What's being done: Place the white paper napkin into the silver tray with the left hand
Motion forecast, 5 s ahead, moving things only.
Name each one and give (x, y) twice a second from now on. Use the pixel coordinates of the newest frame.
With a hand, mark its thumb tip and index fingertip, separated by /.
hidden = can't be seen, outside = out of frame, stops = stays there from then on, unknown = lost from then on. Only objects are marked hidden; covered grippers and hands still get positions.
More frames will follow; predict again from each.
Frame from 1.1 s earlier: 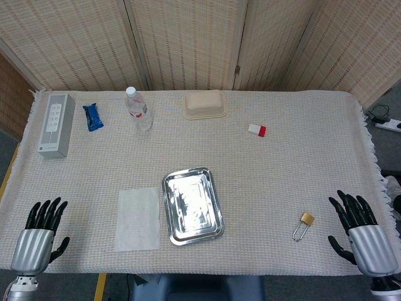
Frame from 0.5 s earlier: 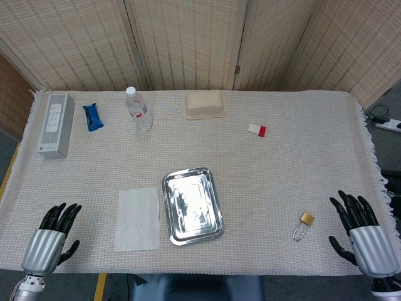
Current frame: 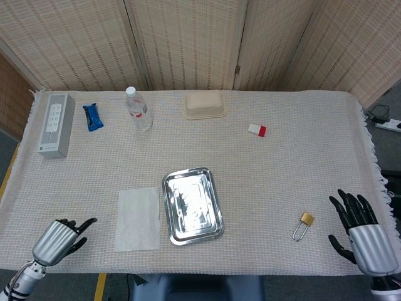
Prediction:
white paper napkin: (138, 219) (138, 219) (138, 219) (140, 219) (144, 218) (141, 217) (138, 210) (152, 201) (171, 205) (184, 209) (191, 206)
left robot hand: (86, 238)/(96, 219) (105, 233)/(113, 221) (113, 233)/(119, 220) (121, 233)/(127, 223) (127, 232)/(133, 224) (126, 230)/(131, 223) (124, 221)/(130, 214) (138, 210)/(145, 202) (161, 215)/(167, 208) (179, 222)/(185, 217) (183, 221)/(190, 213)
right robot hand: (330, 236)/(330, 197) (330, 233)/(331, 193) (333, 231)/(335, 191) (335, 228)/(338, 188) (338, 227)/(342, 186) (336, 227)/(340, 187) (335, 228)/(338, 188) (337, 230)/(341, 189) (343, 234)/(350, 192) (353, 239)/(364, 195) (353, 242)/(364, 199)

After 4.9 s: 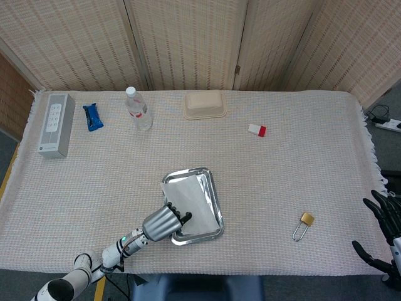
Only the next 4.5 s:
left robot hand: (184, 222)/(190, 215) (179, 215)/(189, 204) (179, 221)/(192, 209) (178, 221)/(192, 206) (178, 224)/(191, 212) (174, 232)/(179, 224) (173, 233)/(177, 225) (173, 232)/(179, 224) (160, 228)/(170, 215) (110, 221)/(125, 189)
right robot hand: (353, 242)/(364, 199) (352, 241)/(363, 199) (351, 242)/(361, 200) (349, 243)/(358, 201) (348, 243)/(357, 201) (346, 244)/(353, 202) (346, 243)/(353, 201) (349, 243)/(358, 201) (347, 242)/(355, 200) (340, 241)/(345, 199)

